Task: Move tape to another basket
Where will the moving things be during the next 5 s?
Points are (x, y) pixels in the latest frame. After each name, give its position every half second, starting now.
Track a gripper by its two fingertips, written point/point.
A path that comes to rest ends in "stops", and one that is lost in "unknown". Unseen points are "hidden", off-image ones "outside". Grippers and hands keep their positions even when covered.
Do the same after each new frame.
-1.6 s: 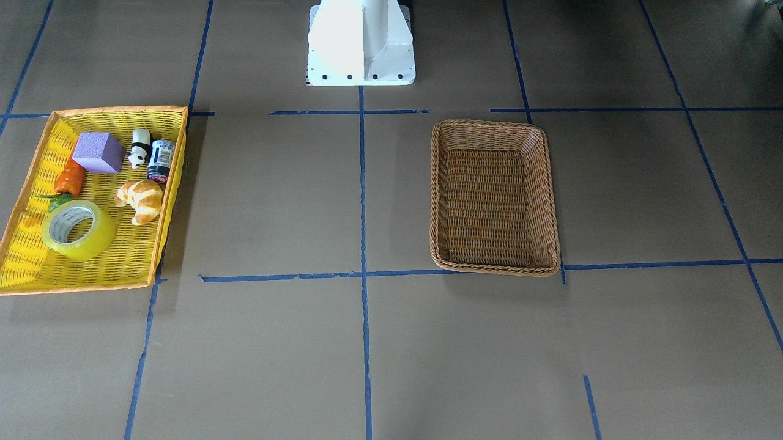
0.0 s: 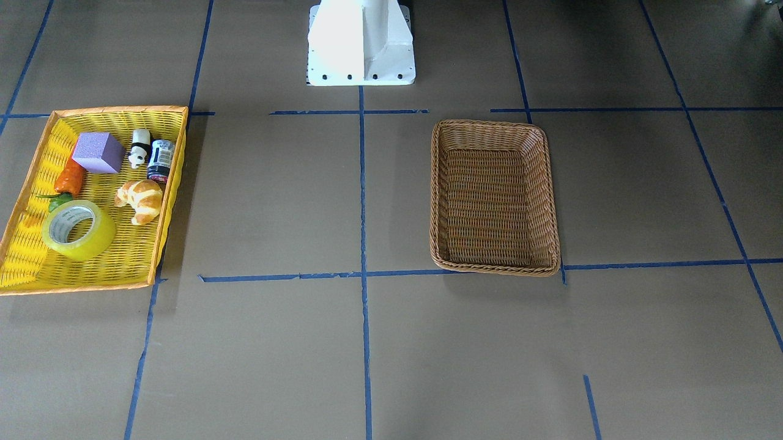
yellow tape roll: (80, 230) (80, 230) (80, 230) (80, 230) (80, 230) (80, 230) (89, 201) (110, 169) (172, 131) (231, 91) (289, 51)
robot's left gripper: outside outside outside outside outside outside outside outside/(782, 154) (755, 168)/(726, 155) (650, 163)/(621, 148) (536, 125)/(505, 100)
robot's right gripper: outside outside (22, 206)/outside (66, 217)/(15, 238) (76, 230)/(30, 251) (71, 236)/(49, 247) (62, 225)/(53, 229) (89, 172)/(82, 176) (157, 135)/(151, 139) (236, 106)/(232, 109) (291, 60)/(289, 65)

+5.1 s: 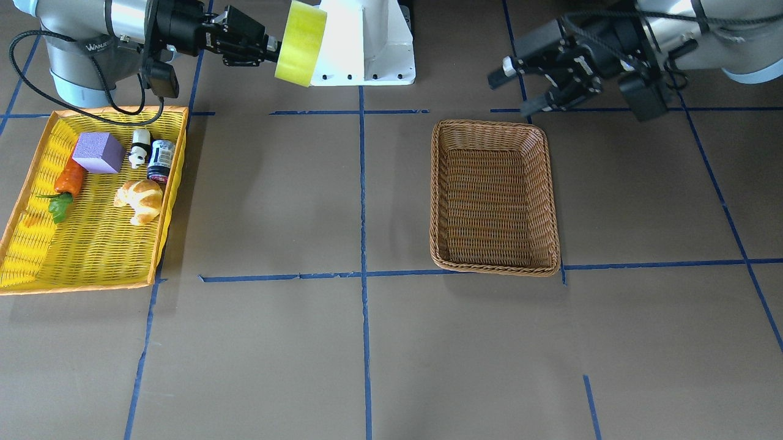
yellow tape roll: (301, 43) (310, 22) (322, 10) (335, 3) (343, 2) (350, 2) (358, 2) (386, 20) (417, 59) (459, 129) (485, 156)
robot's left gripper: (518, 111)/(489, 84) (432, 36)/outside outside outside outside outside outside outside (409, 48)/(409, 47) (446, 133)/(446, 132) (470, 161)/(470, 161)
robot's right gripper: (295, 52)/(293, 57) (307, 22)/(306, 27) outside/(322, 3) outside outside outside outside outside/(314, 10) (252, 56)/(249, 81) (203, 133)/(188, 147) (165, 176)/(137, 181)

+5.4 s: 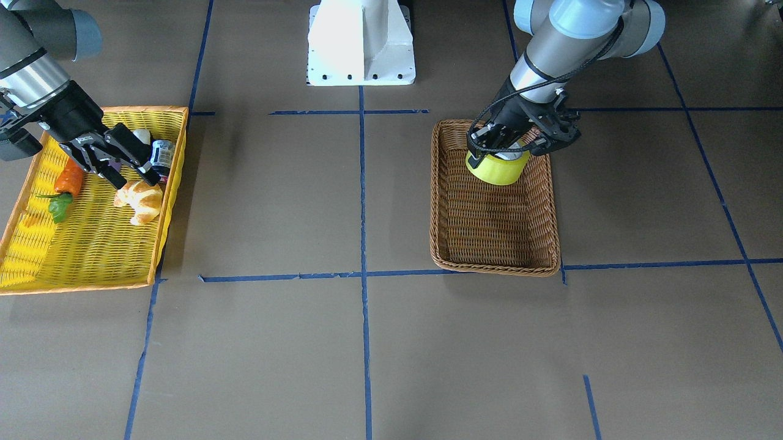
yellow tape roll: (497, 161) (492, 174) (488, 187) (486, 194) stops
robot's left gripper: (475, 164)/(475, 165) (470, 181)/(470, 181) (468, 194)/(467, 195) (470, 195)/(468, 196) (512, 189)/(476, 203) (677, 193)/(631, 192) outside outside outside outside outside
robot's right gripper: (158, 181)/(126, 185) (161, 181)/(128, 184) (166, 179)/(133, 184) (169, 180)/(136, 184) (150, 186)/(116, 189) (39, 201)/outside outside outside outside outside outside

